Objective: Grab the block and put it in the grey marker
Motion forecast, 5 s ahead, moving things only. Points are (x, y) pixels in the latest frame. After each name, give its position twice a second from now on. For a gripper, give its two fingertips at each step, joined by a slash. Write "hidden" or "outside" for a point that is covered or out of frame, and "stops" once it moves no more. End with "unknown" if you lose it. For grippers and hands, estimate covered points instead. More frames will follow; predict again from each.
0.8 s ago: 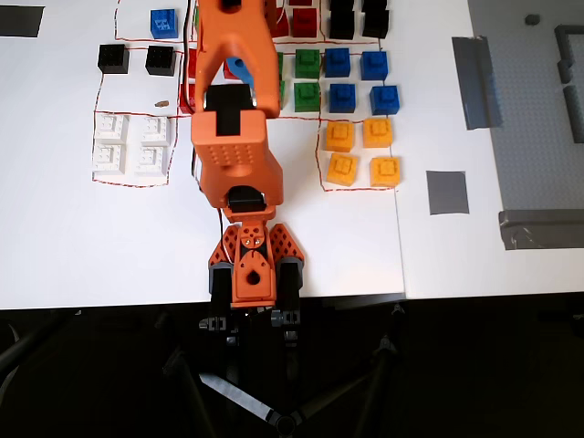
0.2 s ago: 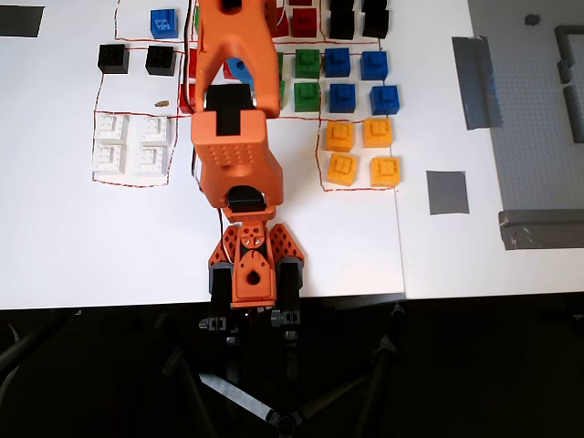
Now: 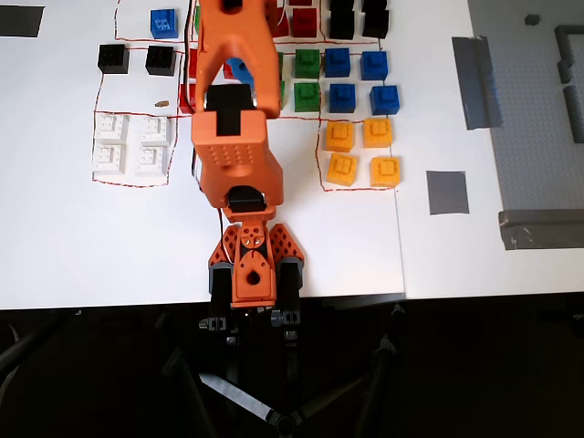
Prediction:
orange and blue gripper: (245, 95)/(242, 47) (298, 80)/(305, 39) (353, 87)/(371, 50) (376, 99)/(397, 66) (381, 104)/(401, 74) (381, 109)/(400, 78) (380, 117)/(399, 84) (380, 124)/(399, 89) (380, 121)/(397, 89) (379, 114)/(393, 89) (393, 94)/(408, 72)

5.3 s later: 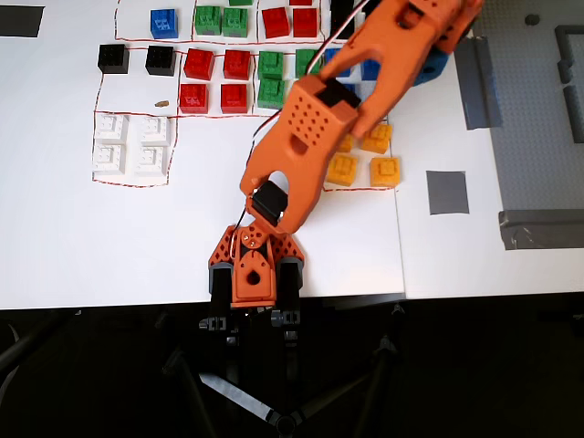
orange and blue gripper: (404, 80)/(420, 59) (464, 153)/(486, 142) (457, 184)/(481, 175) (448, 193)/(473, 184) (442, 186)/(471, 173) (439, 168)/(472, 149) (380, 111)/(404, 80) (281, 78)/(286, 37) (253, 80)/(250, 35) (246, 83)/(242, 38) (240, 86)/(235, 40)

